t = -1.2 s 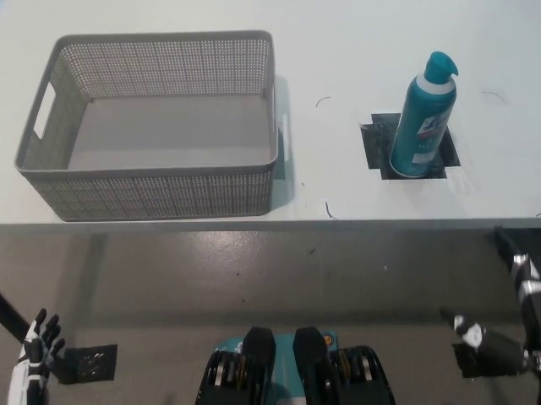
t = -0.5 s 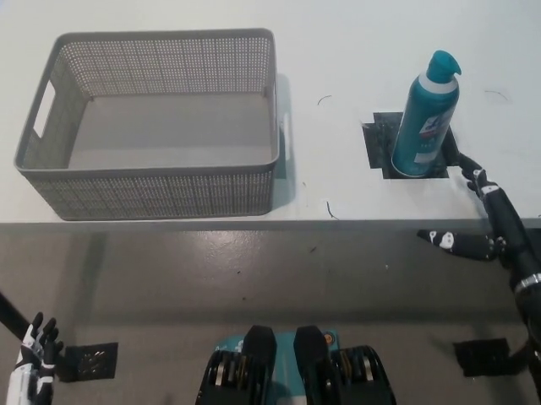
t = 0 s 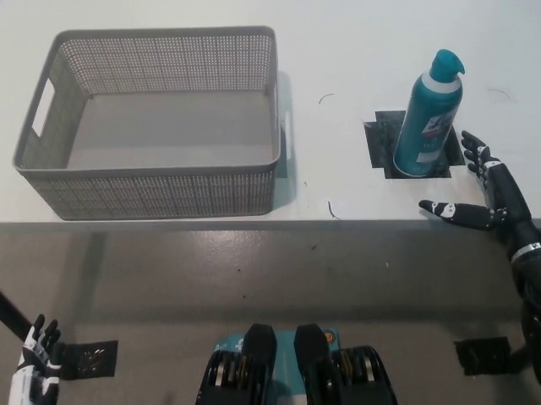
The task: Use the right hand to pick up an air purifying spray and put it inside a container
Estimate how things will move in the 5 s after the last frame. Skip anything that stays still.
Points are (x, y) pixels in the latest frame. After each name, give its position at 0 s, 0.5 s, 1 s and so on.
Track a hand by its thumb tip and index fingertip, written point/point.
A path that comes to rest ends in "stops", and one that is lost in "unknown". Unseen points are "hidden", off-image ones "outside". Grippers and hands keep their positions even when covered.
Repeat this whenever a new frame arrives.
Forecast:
teal air purifying spray can: (427, 117) (427, 117) (424, 116) (431, 112) (459, 60) hidden (129, 45) (157, 86) (183, 115) (196, 114) (205, 108)
left robot hand: (61, 343)/(42, 315) (66, 340)/(42, 312) (66, 337)/(44, 302) (70, 330)/(51, 290) (74, 323)/(56, 283) (79, 320)/(62, 280) (89, 318)/(74, 277) (97, 316)/(82, 275) (99, 318)/(85, 277) (102, 322)/(86, 282) (109, 322)/(85, 285)
right robot hand: (419, 203)/(462, 132) (420, 166)/(469, 95) (404, 146)/(454, 83) (402, 122)/(444, 90) (424, 53)/(465, 46) outside (103, 76)/(144, 20) (127, 102)/(150, 39) (148, 85)/(168, 30) (187, 72)/(219, 21) (319, 201)/(345, 104)

